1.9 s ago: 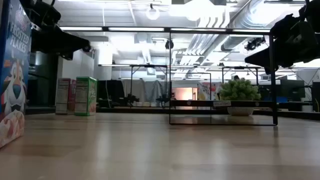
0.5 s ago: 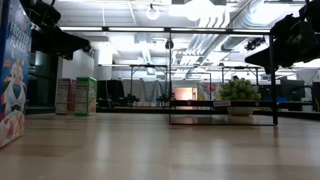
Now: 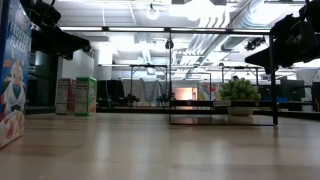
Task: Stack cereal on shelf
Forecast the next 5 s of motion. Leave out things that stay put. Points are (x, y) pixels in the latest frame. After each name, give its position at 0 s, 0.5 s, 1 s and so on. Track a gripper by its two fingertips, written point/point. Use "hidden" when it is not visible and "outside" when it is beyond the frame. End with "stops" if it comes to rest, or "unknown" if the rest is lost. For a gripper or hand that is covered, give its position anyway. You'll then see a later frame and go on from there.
robot's right gripper: (245, 61)/(245, 61) (245, 61)/(245, 61) (245, 61)/(245, 61) (245, 61)/(245, 61) (245, 61)/(245, 61) (245, 61)/(245, 61) (242, 34)/(242, 34) outside/(233, 6) outside outside outside

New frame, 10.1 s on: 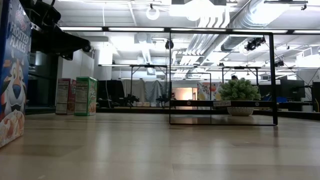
blue cereal box: hidden hidden hidden hidden hidden hidden hidden hidden (213, 60) (212, 66) (210, 78)
robot's right gripper: outside outside outside outside outside outside outside outside (210, 41)/(217, 42) (207, 71)/(214, 70) (205, 80)/(212, 79)

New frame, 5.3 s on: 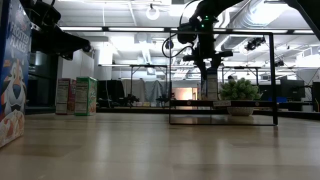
robot's left gripper: (89, 44)/(89, 44) (90, 44)/(89, 44) (90, 44)/(89, 44) (89, 44)/(89, 44) (89, 44)/(89, 44) (90, 44)/(89, 44) (89, 44)/(89, 44) (89, 44)/(89, 44) (90, 43)/(90, 43) (94, 7)/(94, 6) (91, 52)/(101, 49)
robot's right gripper: (205, 80)/(212, 79) (204, 80)/(211, 80) (204, 80)/(213, 79) (203, 80)/(214, 79) (203, 74)/(214, 74) (207, 51)/(217, 52) (231, 17)/(239, 20) (223, 10)/(222, 22) outside outside outside

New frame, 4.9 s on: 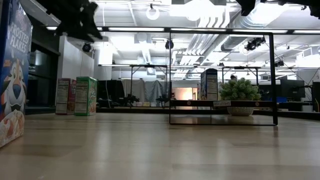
green Apple Jacks cereal box: (86, 96) (86, 96) (86, 96) (86, 96) (88, 96) (123, 74) (166, 46) (207, 64) (209, 66) (218, 75) (218, 73)
robot's left gripper: (95, 43)/(102, 41) (86, 72)/(99, 71) (83, 81)/(97, 82) (82, 89)/(96, 90) (85, 89)/(93, 90) (124, 46)/(130, 44) (167, 40)/(171, 40) (207, 56)/(210, 57) (209, 58)/(212, 58) (216, 67)/(218, 67) (217, 65)/(220, 66)

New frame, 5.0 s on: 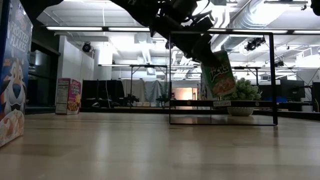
green Apple Jacks cereal box: (218, 73) (214, 80) stops
robot's left gripper: (217, 65)/(220, 66) (216, 65)/(220, 66) (214, 62)/(220, 62) (204, 44)/(209, 44) (191, 49)/(192, 48) (198, 72)/(198, 72) (206, 77)/(206, 77) (201, 77)/(201, 77) (200, 71)/(200, 71) (193, 82)/(193, 82) (205, 90)/(205, 90)

